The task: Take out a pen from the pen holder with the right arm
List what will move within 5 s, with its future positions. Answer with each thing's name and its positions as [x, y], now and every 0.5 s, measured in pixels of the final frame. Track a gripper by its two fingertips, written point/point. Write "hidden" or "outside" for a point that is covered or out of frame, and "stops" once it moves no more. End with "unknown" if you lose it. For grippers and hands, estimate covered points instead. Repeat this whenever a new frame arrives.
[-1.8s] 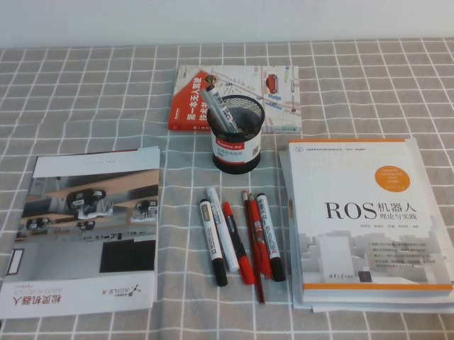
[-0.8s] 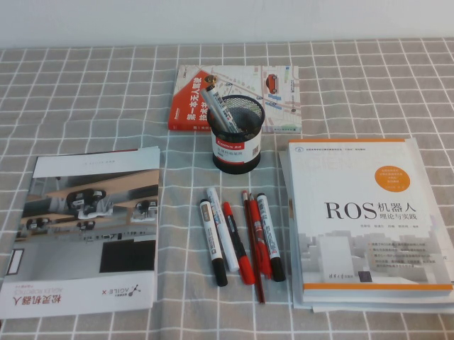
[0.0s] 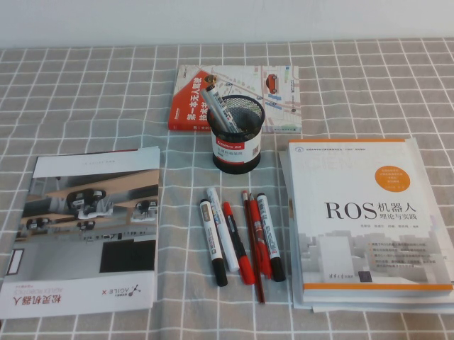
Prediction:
black robot gripper: outside outside outside outside [260, 189]/[263, 163] [219, 148]/[217, 126] [204, 112]/[209, 90] [199, 110]/[203, 87] [200, 112]/[204, 89] [200, 114]/[204, 91] [200, 116]/[205, 92]

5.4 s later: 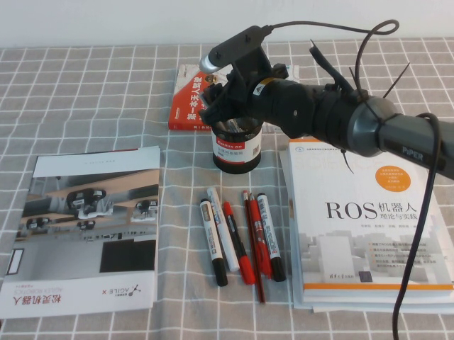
white marker with black cap: [229, 121] [232, 121] [235, 111] [240, 81] [238, 101] [214, 214] [192, 248] [197, 244] stops
black robot gripper: [201, 117]/[205, 93] [201, 118]/[208, 98] [200, 106]/[208, 90] [203, 64]/[208, 50] [200, 64]/[200, 54] [176, 157]/[180, 149] [157, 195]/[163, 188] [161, 195]/[176, 186] [181, 193]/[199, 181] [214, 189]/[228, 172] [340, 237]/[377, 283]

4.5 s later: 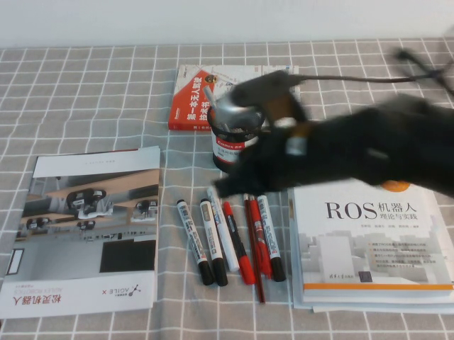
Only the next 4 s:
black robot gripper: [214, 189]/[228, 172] [340, 237]/[377, 283] outside outside outside outside outside outside outside

